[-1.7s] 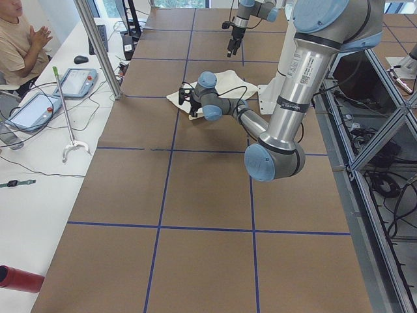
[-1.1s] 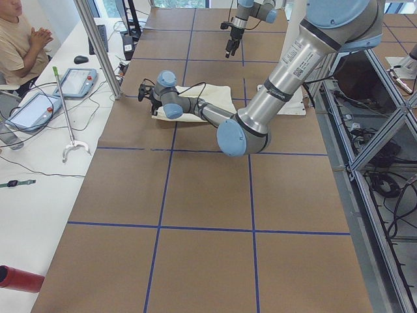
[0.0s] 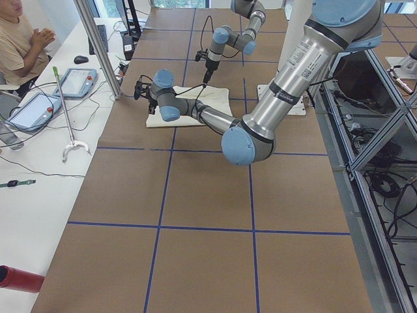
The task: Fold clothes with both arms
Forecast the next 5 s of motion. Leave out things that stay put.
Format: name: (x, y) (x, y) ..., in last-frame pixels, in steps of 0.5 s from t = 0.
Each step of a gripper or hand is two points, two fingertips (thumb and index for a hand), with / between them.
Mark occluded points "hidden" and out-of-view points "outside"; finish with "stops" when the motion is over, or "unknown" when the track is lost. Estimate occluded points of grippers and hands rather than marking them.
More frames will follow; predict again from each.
hand on the left: (40, 31)/(51, 32) (40, 31)/(52, 32) (40, 31)/(52, 32) (41, 31)/(52, 32) (41, 31)/(52, 32) (40, 30)/(51, 32) (39, 30)/(50, 31) (38, 30)/(50, 31) (38, 27)/(49, 26) (38, 24)/(49, 22) (38, 23)/(49, 21)
hand on the right: (36, 29)/(48, 29) (37, 30)/(49, 29) (37, 30)/(49, 29) (38, 29)/(49, 29) (38, 29)/(49, 29) (38, 29)/(48, 29) (36, 29)/(47, 29) (35, 29)/(46, 28) (35, 26)/(46, 24) (35, 23)/(46, 21) (34, 21)/(45, 19)
robot's right gripper: (204, 89)/(208, 82) (202, 94)/(204, 85) (200, 88)/(202, 80) (202, 86)/(206, 79) (213, 84)/(220, 80) (219, 88)/(227, 85) (219, 91)/(227, 88) (220, 92)/(226, 89) (220, 92)/(224, 90) stops

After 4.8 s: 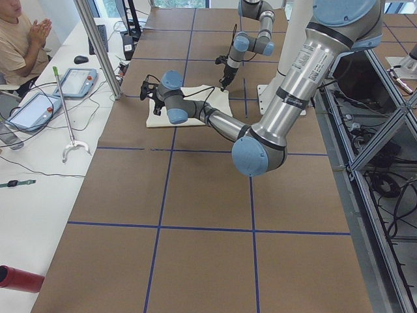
cream cloth garment: (190, 107) (191, 106) (193, 105) (194, 104) (195, 104) (196, 104) (198, 104) (198, 103) (195, 103) (193, 102) (190, 102)
hand on the left: (38, 23)/(49, 20) (38, 23)/(48, 22) (37, 24)/(48, 24) (36, 24)/(47, 25) (36, 23)/(47, 23) (36, 21)/(46, 22) (37, 20)/(47, 19) (37, 20)/(46, 18) (36, 22)/(45, 21) (35, 24)/(43, 24) (34, 25)/(42, 26)
hand on the right: (35, 21)/(46, 19) (33, 22)/(44, 20) (31, 23)/(41, 21) (29, 24)/(39, 22) (29, 23)/(37, 19) (30, 22)/(37, 17) (32, 20)/(40, 16) (33, 18)/(42, 16) (31, 21)/(39, 18) (28, 24)/(35, 20) (27, 26)/(33, 22)
robot's left gripper: (155, 112)/(157, 105) (158, 110)/(159, 102) (182, 106)/(181, 98) (210, 112)/(207, 103) (228, 117)/(224, 109) (232, 119)/(228, 112) (234, 119)/(234, 119) (238, 114)/(238, 114) (238, 93)/(237, 92) (204, 91)/(204, 90) (186, 104)/(186, 104)
robot's right gripper: (222, 92)/(222, 92) (224, 90)/(224, 90) (227, 84)/(227, 84) (228, 83)/(228, 83) (229, 83)/(229, 83) (229, 83)/(229, 83) (229, 83)/(229, 83) (231, 82)/(231, 82) (232, 68)/(232, 68) (205, 64)/(205, 64) (181, 76)/(182, 75)

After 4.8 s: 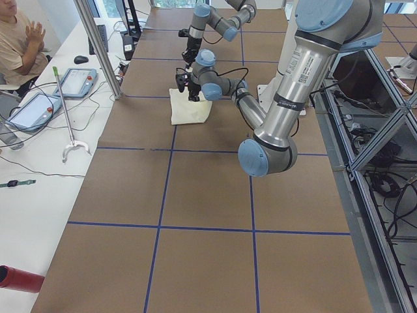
hand on the left: (34, 25)/(42, 26) (34, 25)/(41, 27) (35, 26)/(43, 27) (36, 27)/(45, 27) (37, 28)/(47, 27) (38, 22)/(46, 19) (37, 22)/(45, 19) (38, 29)/(45, 30) (42, 40)/(47, 44) (45, 50)/(48, 58) (48, 51)/(50, 58)
hand on the right: (27, 26)/(33, 22) (26, 26)/(33, 22) (28, 26)/(36, 23) (30, 27)/(39, 24) (33, 27)/(43, 25) (34, 20)/(42, 17) (31, 21)/(41, 17) (41, 30)/(51, 28) (61, 43)/(70, 43) (81, 55)/(88, 58) (81, 55)/(88, 58)
robot's left gripper: (191, 99)/(191, 98) (183, 109)/(183, 109) (169, 114)/(169, 113) (167, 119)/(167, 113) (182, 119)/(182, 119) (191, 116)/(191, 116) (202, 115)/(202, 115) (212, 118)/(212, 118) (219, 115)/(219, 115) (207, 103)/(207, 103) (200, 109)/(200, 109)
robot's right gripper: (190, 69)/(190, 69) (177, 81)/(177, 81) (173, 87)/(173, 87) (172, 87)/(172, 87) (172, 87)/(172, 87) (172, 87)/(172, 87) (172, 87)/(172, 87) (172, 87)/(172, 87) (172, 87)/(172, 87) (163, 80)/(167, 80) (155, 72)/(167, 72)

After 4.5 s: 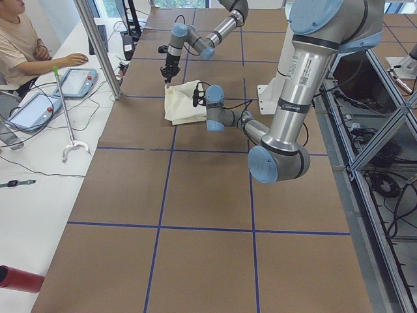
hand on the right: (81, 55)/(88, 58) (81, 55)/(88, 58) (80, 54)/(87, 57) (50, 22)/(56, 22) (29, 3)/(34, 0) (25, 6)/(27, 1) (24, 9)/(24, 4) (41, 24)/(43, 21) (59, 38)/(63, 38) (76, 52)/(81, 55) (76, 52)/(81, 55)
robot's left gripper: (208, 103)/(208, 103) (200, 108)/(200, 108) (200, 117)/(200, 117) (192, 117)/(192, 117) (185, 116)/(185, 116) (184, 116)/(184, 116) (184, 117)/(184, 117) (184, 117)/(184, 117) (180, 111)/(180, 111) (175, 100)/(175, 99) (179, 100)/(179, 100)
robot's right gripper: (163, 81)/(167, 80) (155, 72)/(167, 72) (156, 73)/(168, 72) (165, 84)/(176, 83) (171, 92)/(182, 90) (173, 95)/(177, 95) (170, 97)/(171, 97) (167, 97)/(168, 97) (157, 88)/(166, 87) (158, 74)/(169, 73) (158, 72)/(169, 71)

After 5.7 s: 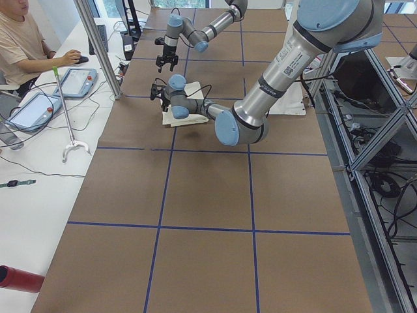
robot's left gripper: (163, 107)/(163, 107) (143, 118)/(143, 118) (122, 148)/(122, 147) (119, 172)/(123, 167) (142, 185)/(151, 172) (166, 192)/(174, 172) (174, 200)/(180, 178) (172, 211)/(177, 188) (168, 210)/(174, 187) (168, 211)/(173, 188) (171, 212)/(176, 189)
robot's right gripper: (161, 73)/(171, 72) (161, 69)/(171, 67) (165, 41)/(171, 38) (180, 22)/(182, 16) (192, 17)/(193, 12) (194, 17)/(195, 11) (197, 18)/(198, 11) (198, 16)/(200, 10) (199, 17)/(202, 11) stops

